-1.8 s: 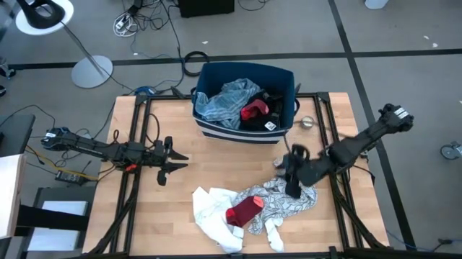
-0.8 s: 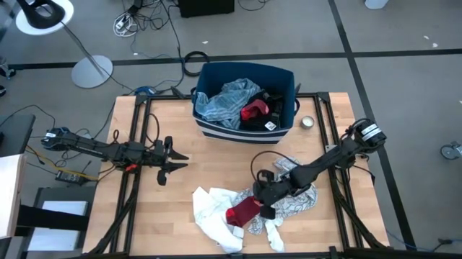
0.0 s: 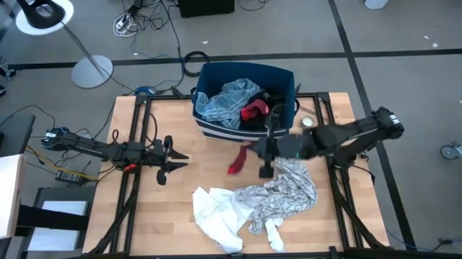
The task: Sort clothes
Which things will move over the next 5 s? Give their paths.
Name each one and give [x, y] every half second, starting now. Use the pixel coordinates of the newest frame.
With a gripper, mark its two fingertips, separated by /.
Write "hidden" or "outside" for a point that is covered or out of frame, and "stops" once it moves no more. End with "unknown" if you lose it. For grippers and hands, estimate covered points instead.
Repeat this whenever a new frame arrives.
dark red sock: [239, 159] [243, 106] [248, 117] stops
white cloth: [218, 217] [218, 217] [218, 217] [218, 217] [218, 217] [219, 218] [220, 209] [227, 154] [230, 93] [228, 78] [228, 89]
robot's left gripper: [188, 158]/[188, 164] [188, 156]/[188, 162] [190, 155]/[189, 161] [204, 175]/[203, 181] [210, 197]/[210, 202] [214, 203]/[214, 203] [219, 183]/[219, 183] [227, 134]/[227, 134] [216, 33]/[216, 33] [222, 68]/[222, 69] [219, 82]/[222, 86]
robot's right gripper: [245, 147]/[245, 147] [250, 88]/[251, 88] [263, 98]/[269, 88] [293, 120]/[299, 110] [298, 132]/[302, 121] [300, 142]/[303, 131] [298, 153]/[301, 143] [283, 176]/[287, 168] [275, 176]/[277, 169] stops

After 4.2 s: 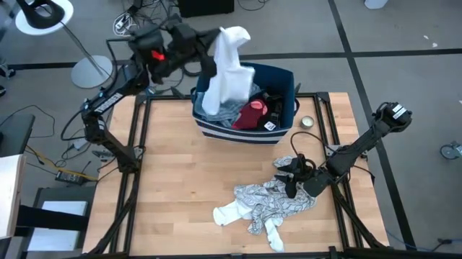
white cloth: [228, 72] [228, 83] [228, 94] stops
gray patterned garment: [280, 194] [280, 194] [280, 194] [280, 194] [280, 194] [269, 193] [255, 191] [247, 129] [257, 82] [257, 92] [254, 117]
short white sock: [235, 212] [235, 212] [235, 212] [235, 212] [235, 212] [232, 216] [228, 222] stops
robot's left gripper: [217, 29]/[217, 29] [217, 79]/[218, 80] [215, 83]/[218, 87] [199, 114]/[200, 119] [200, 157]/[199, 161] [202, 162]/[202, 167] stops
robot's right gripper: [275, 176]/[278, 169] [275, 177]/[278, 170] [275, 179]/[278, 172] [273, 187]/[274, 179] [290, 186]/[292, 179] [280, 184]/[281, 180] [263, 169]/[264, 169] [255, 94]/[255, 94] outside [252, 47]/[252, 47] [256, 105]/[259, 101]

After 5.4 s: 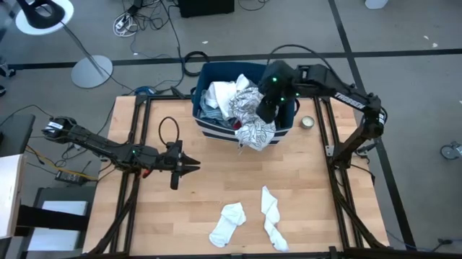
gray patterned garment: [253, 117] [253, 117] [254, 112] [254, 106] stops
long white sock: [272, 219] [272, 219] [272, 219] [272, 219] [272, 219] [272, 219] [272, 219] [270, 204] [257, 139] [232, 83] [231, 88]
robot's right gripper: [258, 109]/[262, 102] [256, 122]/[261, 115] [251, 121]/[256, 116] [264, 95]/[270, 89] [272, 120]/[276, 111] [277, 180]/[278, 171] [266, 199]/[267, 192] [261, 189]/[261, 188] [257, 126]/[257, 125] [233, 51]/[233, 51] [235, 79]/[238, 75]

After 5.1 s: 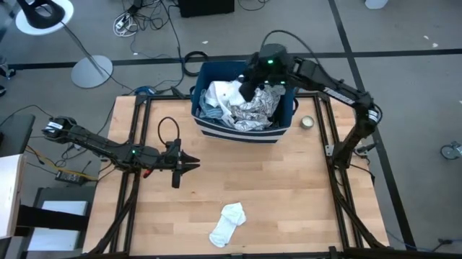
short white sock: [227, 224] [227, 224] [227, 224] [227, 224] [227, 224] [227, 224] [227, 225] [232, 195] [241, 145] [250, 96] [255, 93]
robot's right gripper: [237, 79]/[241, 74] [253, 139]/[253, 130] [243, 187]/[242, 177] [239, 207]/[237, 199] [236, 208]/[235, 206] [235, 207]/[235, 206] [235, 207]/[233, 202] [235, 203]/[235, 202] [237, 142]/[237, 142] [264, 90]/[265, 89] [273, 88]/[280, 82]

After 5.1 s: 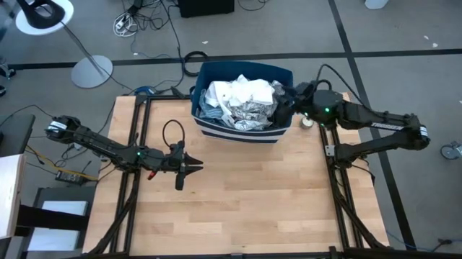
robot's left gripper: [203, 163]/[203, 168] [206, 150]/[206, 155] [195, 141]/[196, 145] [187, 142]/[188, 146] [181, 143]/[181, 147] stops
robot's right gripper: [274, 93]/[281, 87] [275, 146]/[276, 136] [280, 155]/[281, 146] [290, 150]/[290, 142] [290, 156]/[290, 148] [289, 147]/[291, 139] [288, 143]/[291, 135] stops

